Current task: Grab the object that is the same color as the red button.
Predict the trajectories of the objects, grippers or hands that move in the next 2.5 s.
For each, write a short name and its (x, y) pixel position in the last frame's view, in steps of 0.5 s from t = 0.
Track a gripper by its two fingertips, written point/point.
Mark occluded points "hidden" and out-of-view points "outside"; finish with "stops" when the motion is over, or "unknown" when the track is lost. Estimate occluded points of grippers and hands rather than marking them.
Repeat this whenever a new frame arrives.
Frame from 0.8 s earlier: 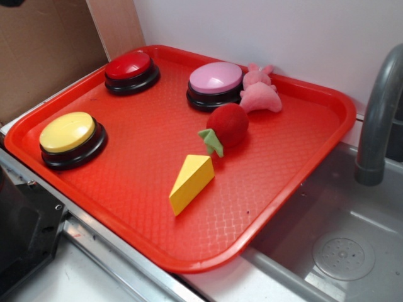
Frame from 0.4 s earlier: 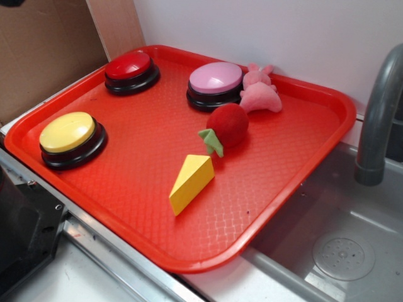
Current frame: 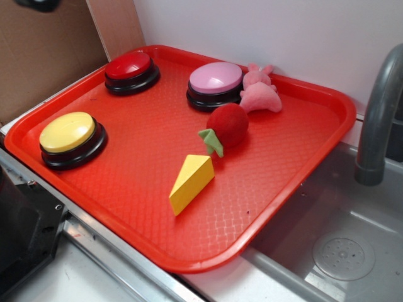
red plush strawberry with green leaves: (225, 128) (225, 129) (225, 129) (219, 129) (211, 130) (205, 120)
robot's right gripper: (25, 3)/(60, 15) (136, 26)/(181, 33) (215, 92)/(261, 102) (214, 129)/(256, 145) (212, 137)/(243, 149) (201, 102)/(226, 115)

